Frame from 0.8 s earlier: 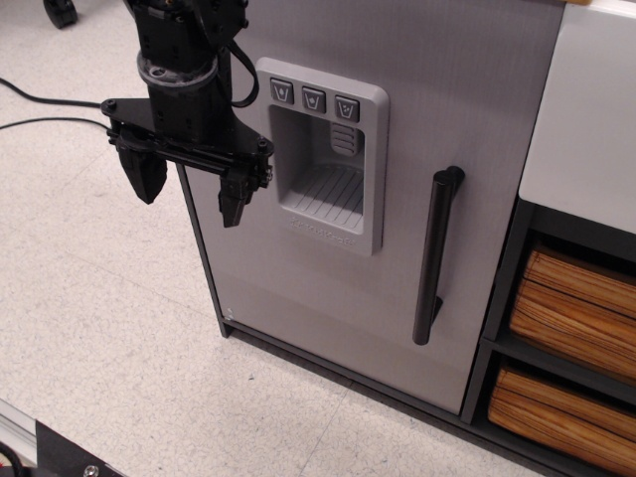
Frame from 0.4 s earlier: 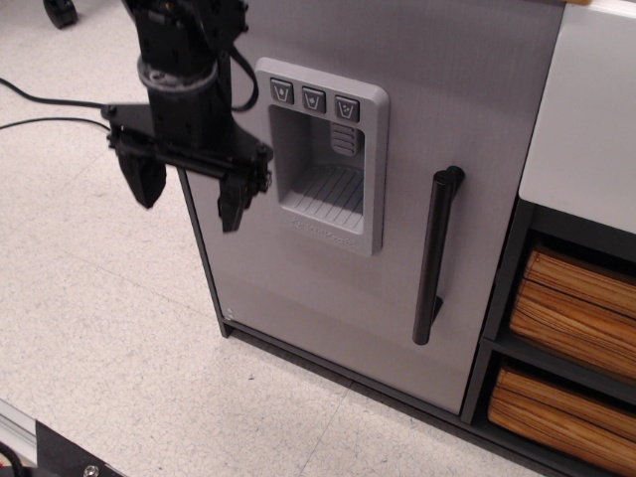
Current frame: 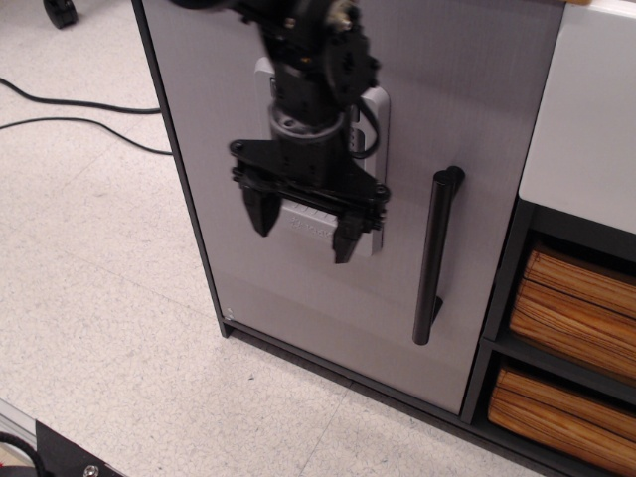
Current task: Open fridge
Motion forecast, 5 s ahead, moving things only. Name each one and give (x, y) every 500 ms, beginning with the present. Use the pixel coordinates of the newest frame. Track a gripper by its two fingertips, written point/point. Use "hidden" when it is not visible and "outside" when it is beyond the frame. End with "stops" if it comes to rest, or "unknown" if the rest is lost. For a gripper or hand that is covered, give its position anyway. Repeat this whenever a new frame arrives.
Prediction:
grey toy fridge door: (343, 179) (343, 179) (343, 179) (343, 179) (334, 187) (317, 200) (298, 214) stops
black robot gripper: (264, 236)/(341, 263) (355, 234)/(432, 263) (403, 209)/(480, 234) (423, 197)/(471, 211) (404, 220)/(435, 232) (350, 247)/(392, 266) (277, 272)/(345, 303) (282, 329)/(352, 376) (368, 363)/(442, 418) (452, 358)/(534, 414) (480, 314)/(565, 366)

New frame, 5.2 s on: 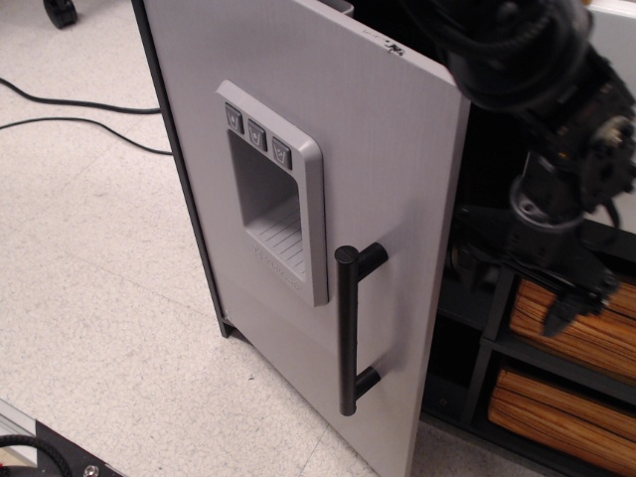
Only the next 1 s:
grey toy fridge door: (301, 212) (275, 224) (224, 243)
black robot gripper: (466, 287)/(549, 336) (382, 271)/(458, 310) (266, 264)/(340, 309)

